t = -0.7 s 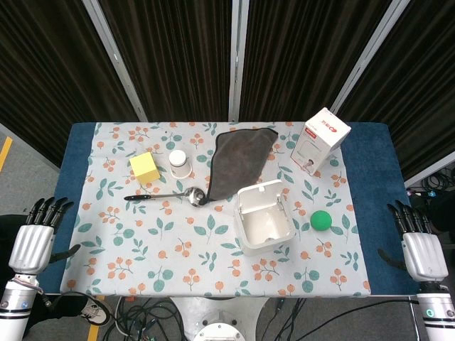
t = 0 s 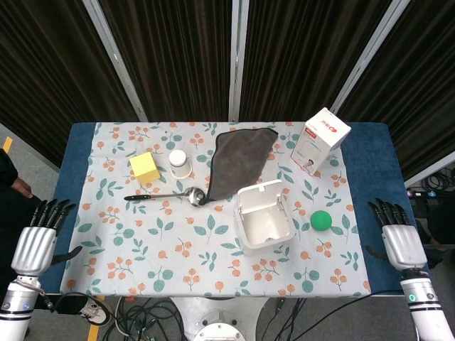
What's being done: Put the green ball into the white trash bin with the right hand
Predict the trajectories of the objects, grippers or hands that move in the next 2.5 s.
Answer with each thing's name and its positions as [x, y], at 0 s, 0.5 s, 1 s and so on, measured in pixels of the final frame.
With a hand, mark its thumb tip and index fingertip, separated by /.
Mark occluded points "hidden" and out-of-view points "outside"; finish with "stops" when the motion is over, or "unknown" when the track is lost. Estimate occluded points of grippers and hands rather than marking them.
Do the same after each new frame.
green ball: [321, 220] [321, 220] [321, 220] [322, 223] [325, 213] [293, 219]
right robot hand: [366, 247]/[369, 202] [336, 239]/[330, 198] [326, 237]/[317, 200] [323, 235]/[317, 211] [326, 226]/[320, 199] [302, 231]/[290, 193]

